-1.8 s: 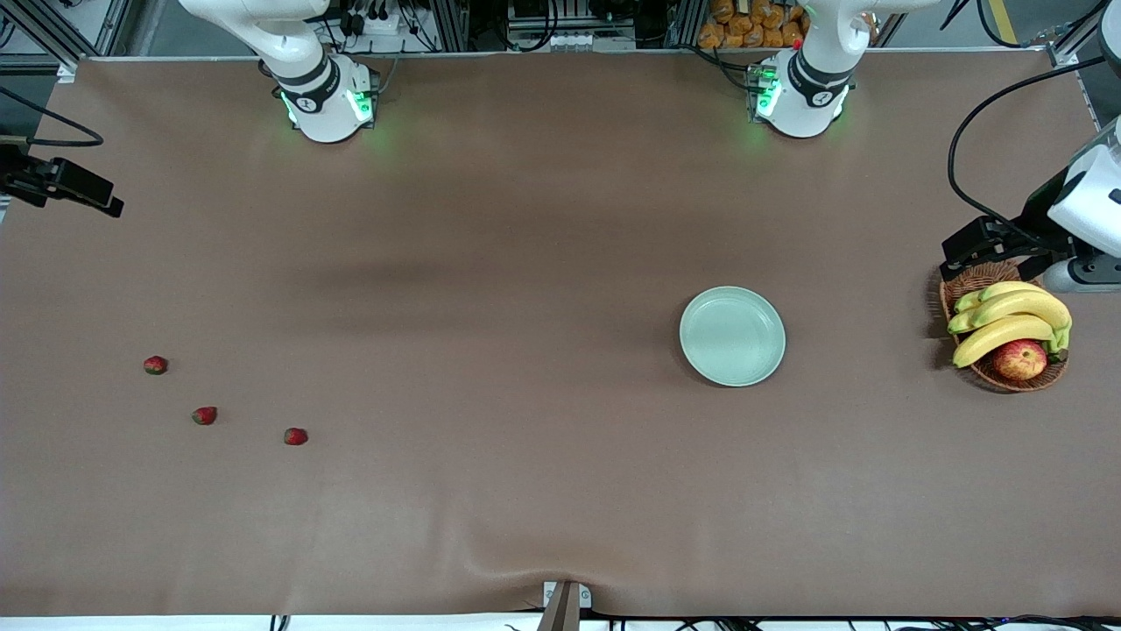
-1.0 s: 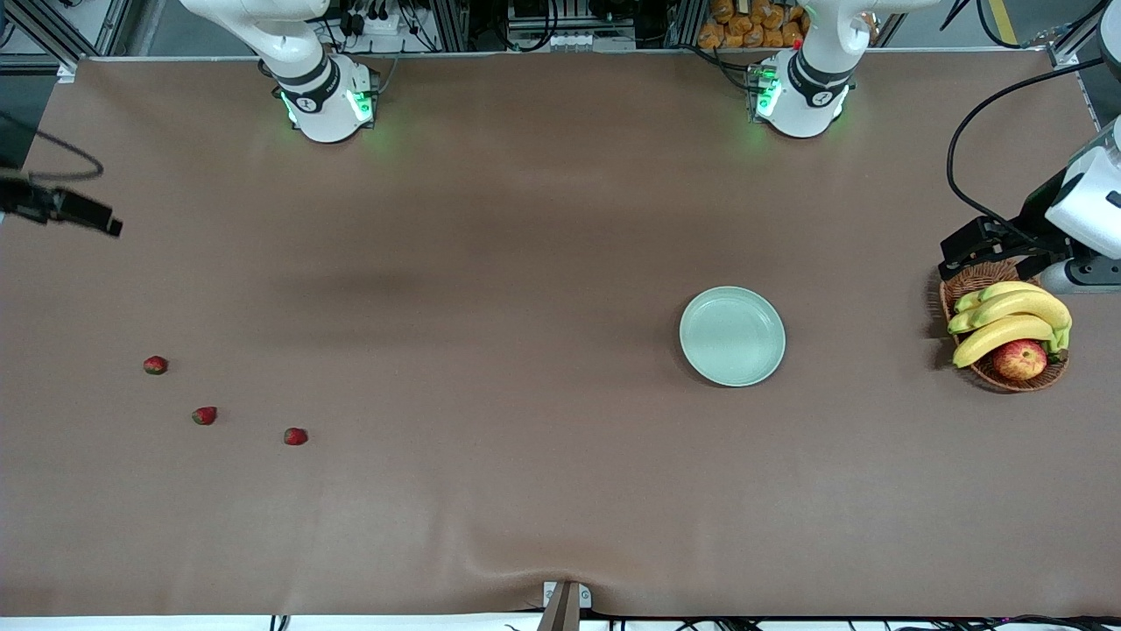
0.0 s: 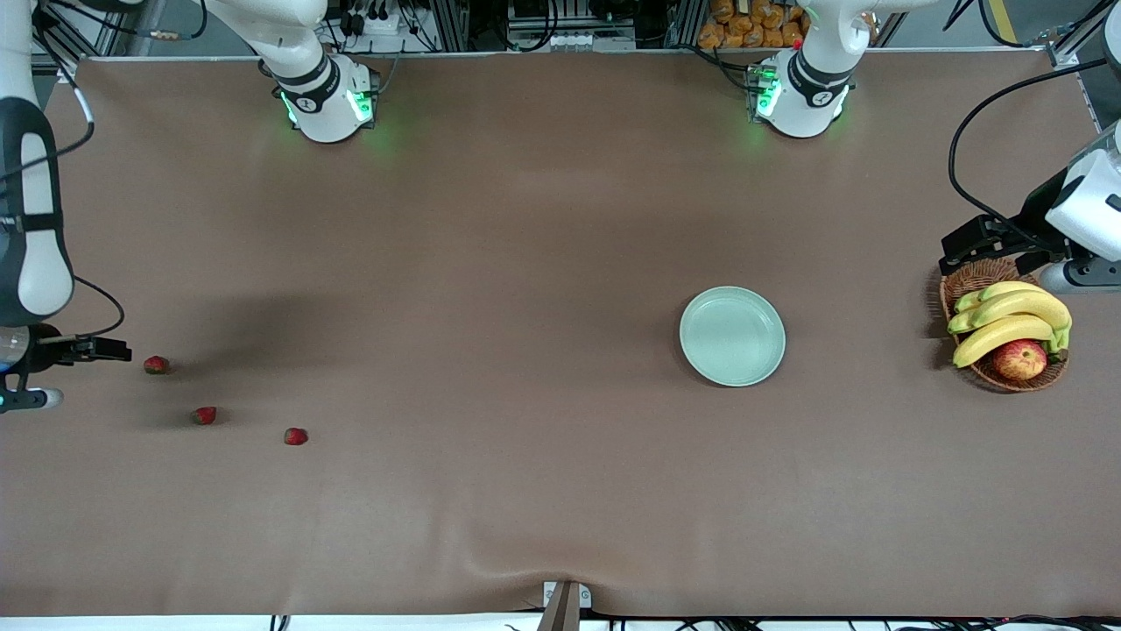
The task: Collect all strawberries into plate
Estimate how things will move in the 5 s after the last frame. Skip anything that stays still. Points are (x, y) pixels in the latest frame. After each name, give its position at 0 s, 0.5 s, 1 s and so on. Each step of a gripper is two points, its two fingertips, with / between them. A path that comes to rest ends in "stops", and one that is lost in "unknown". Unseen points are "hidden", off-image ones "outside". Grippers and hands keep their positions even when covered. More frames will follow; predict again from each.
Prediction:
robot's left gripper: (945, 270)/(1016, 269) (941, 271)/(1012, 269) (933, 271)/(1003, 270) (934, 272)/(1004, 271) (933, 273)/(1003, 272) (932, 273)/(1002, 272) (931, 274)/(1000, 273) (930, 275)/(999, 274) (927, 277)/(995, 276) (910, 286)/(977, 287) (854, 308)/(913, 311)
robot's right gripper: (73, 359)/(126, 355) (91, 369)/(141, 365) (109, 364)/(156, 361) (120, 364)/(164, 362) (131, 362)/(174, 361) (150, 363)/(165, 363) (180, 365)/(195, 364) (286, 364)/(300, 367) (452, 347)/(465, 354) (550, 342)/(562, 350) (574, 353)/(589, 364)

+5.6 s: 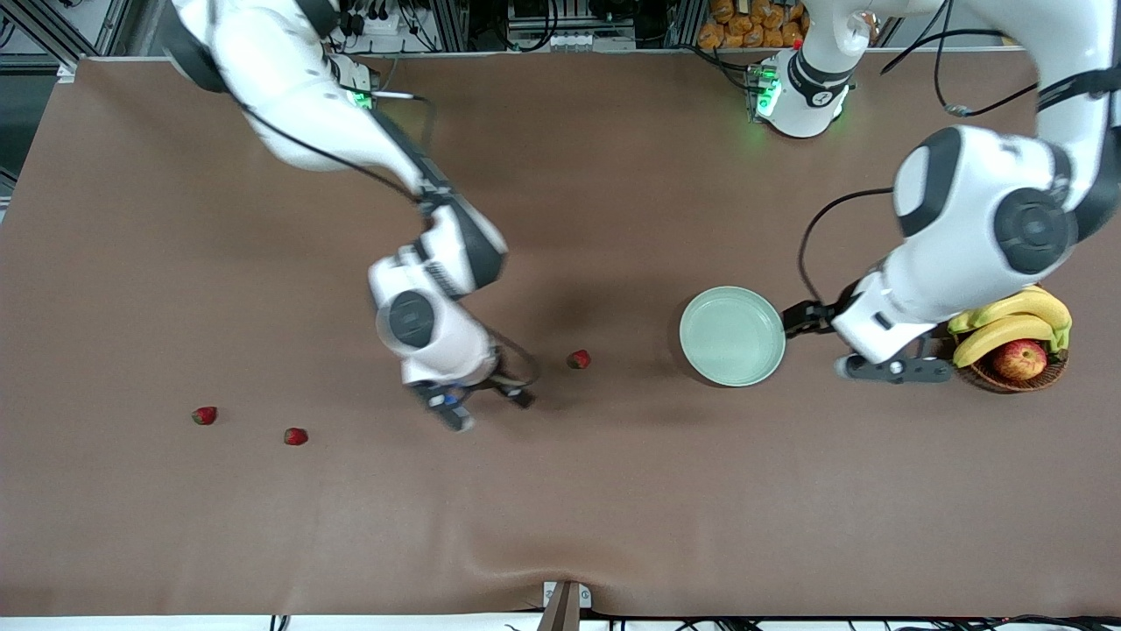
red strawberry: (296, 436) hidden hidden hidden hidden hidden hidden hidden (340, 412) (377, 399) hidden
robot's left gripper: (790, 334)/(848, 337) (682, 348)/(736, 351) (618, 353)/(670, 360) (574, 356)/(621, 367) (552, 354)/(591, 366) (557, 355)/(592, 367) (563, 355)/(595, 366) (567, 355)/(592, 364) (571, 357)/(588, 362) (582, 358)/(597, 363) (652, 372)/(668, 376)
robot's right gripper: (489, 368)/(524, 397) (301, 406)/(346, 425) (269, 431)/(313, 440) (272, 433)/(316, 441) (270, 433)/(313, 441) (277, 435)/(311, 442) (286, 439)/(303, 443) (286, 433)/(304, 437) (331, 411)/(349, 416) (368, 400)/(385, 406) (427, 385)/(443, 393)

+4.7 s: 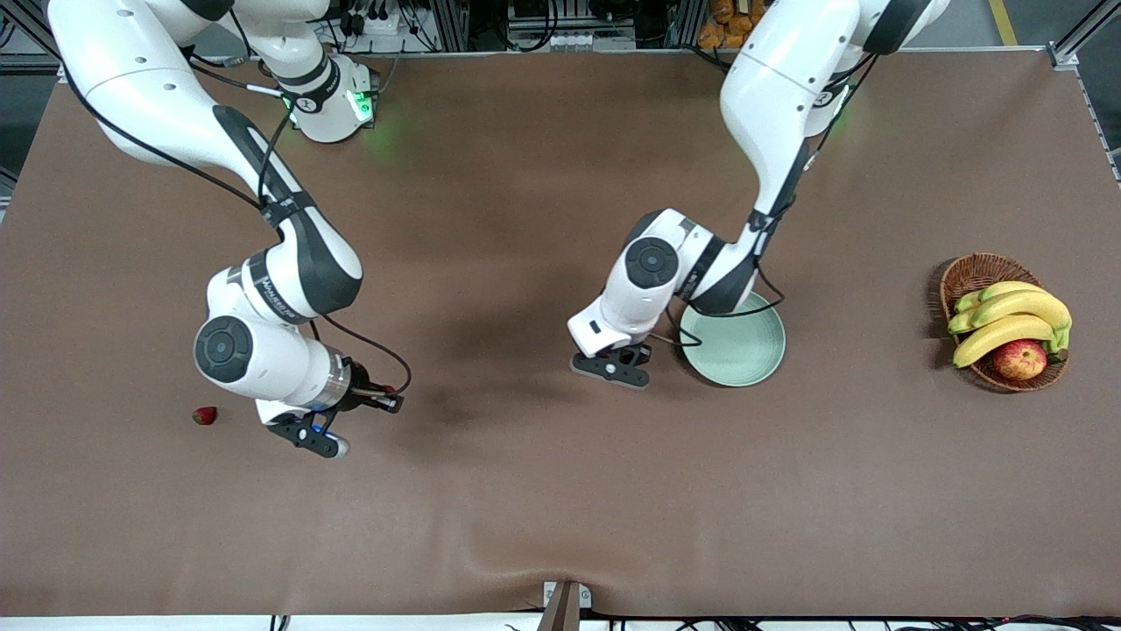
red strawberry: (389, 394) hidden hidden hidden hidden (587, 347) (587, 347) hidden hidden hidden hidden
robot's left gripper: (594, 361)/(609, 366) (676, 369)/(693, 373) (719, 348)/(735, 351) (725, 334)/(751, 339) (710, 337)/(756, 343) (671, 346)/(719, 351) (605, 348)/(653, 355) (568, 342)/(609, 352) (565, 337)/(598, 348) (569, 341)/(597, 350) (578, 344)/(593, 348)
robot's right gripper: (382, 396)/(398, 402) (455, 375)/(471, 383) (535, 333)/(551, 342) (572, 317)/(586, 326) (574, 328)/(591, 339) (475, 360)/(514, 387) (319, 386)/(362, 411) (205, 402)/(252, 416) (169, 417)/(217, 423) (176, 415)/(221, 420) (183, 409)/(226, 414)

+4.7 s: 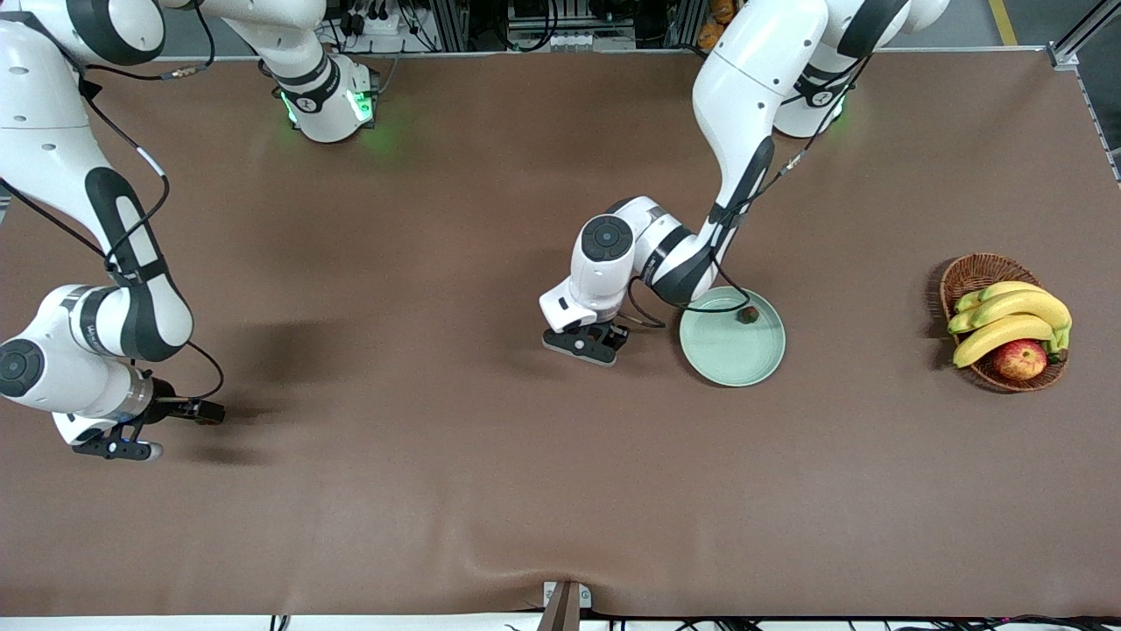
robot's left gripper: (570, 341)/(598, 350) (580, 345)/(594, 349) (625, 352)/(642, 355) (691, 358)/(708, 360) (729, 355)/(745, 357) (711, 351)/(758, 356) (706, 361)/(756, 366) (696, 363)/(746, 369) (674, 362)/(724, 369) (621, 371)/(670, 382) (574, 384)/(619, 398)
robot's right gripper: (174, 411)/(218, 416) (182, 409)/(225, 414) (192, 411)/(218, 415) (212, 416)/(226, 417) (283, 412)/(297, 415) (414, 383)/(428, 389) (511, 373)/(523, 379) (568, 371)/(580, 378) (542, 383)/(572, 401) (434, 394)/(475, 416) (297, 378)/(341, 395)

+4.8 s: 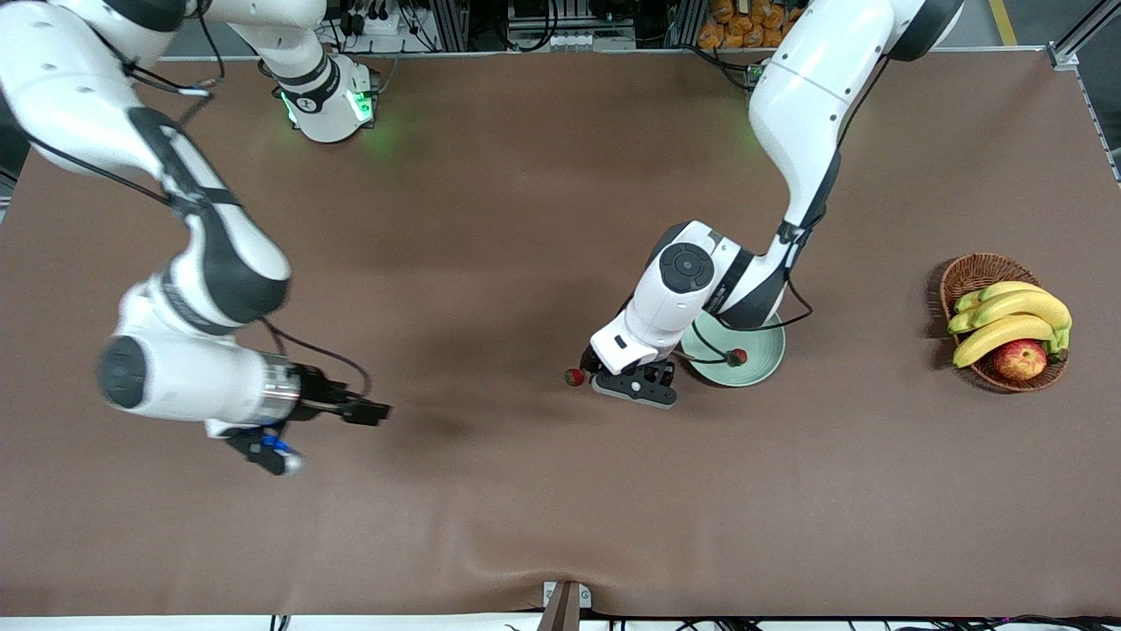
red strawberry: (575, 377) (575, 377) (575, 377) (576, 378) (579, 383) (604, 393) hidden hidden hidden hidden (736, 323)
robot's left gripper: (591, 381)/(638, 393) (551, 374)/(594, 390) (551, 370)/(586, 387) (557, 372)/(583, 385) (565, 377)/(579, 384) (629, 392)/(644, 398) (697, 359)/(713, 363) (725, 347)/(748, 351) (708, 345)/(755, 352) (720, 370)/(773, 376) (773, 402)/(829, 402)
robot's right gripper: (342, 390)/(383, 410) (303, 363)/(351, 375) (263, 378)/(318, 378) (132, 364)/(195, 356) (45, 287)/(118, 279) (38, 244)/(107, 238) (39, 237)/(108, 234) (36, 236)/(105, 234) stops

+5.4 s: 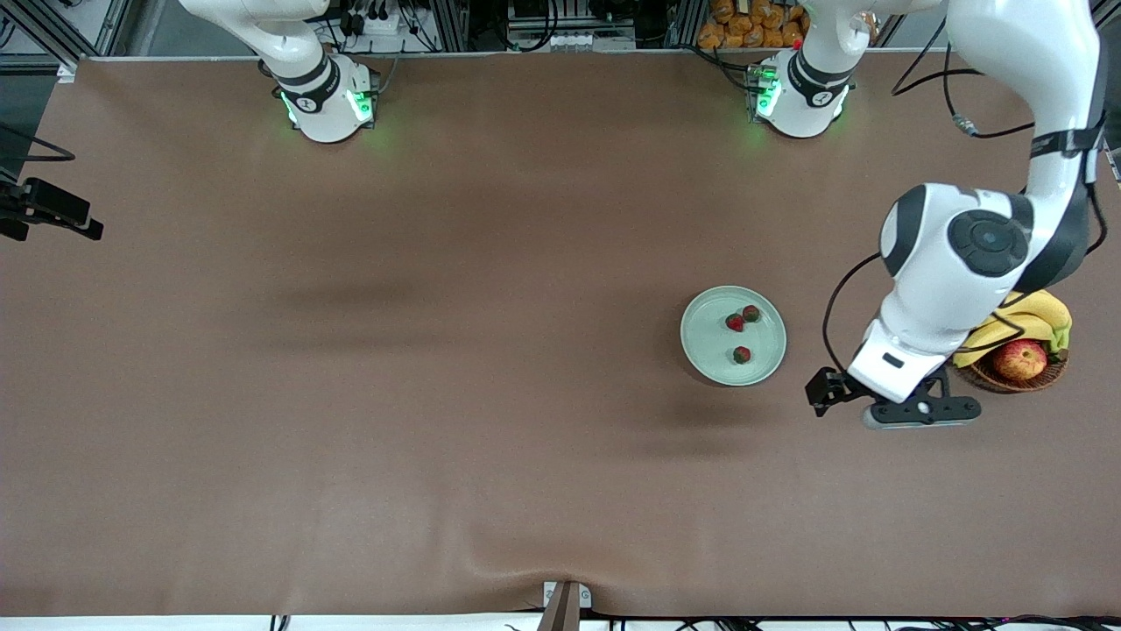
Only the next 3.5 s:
robot's left gripper: (819, 413)/(879, 409) (854, 369)/(918, 362) (876, 288)/(945, 278) (903, 267)/(975, 261) (947, 277)/(1022, 274) (958, 268)/(1035, 267) stops

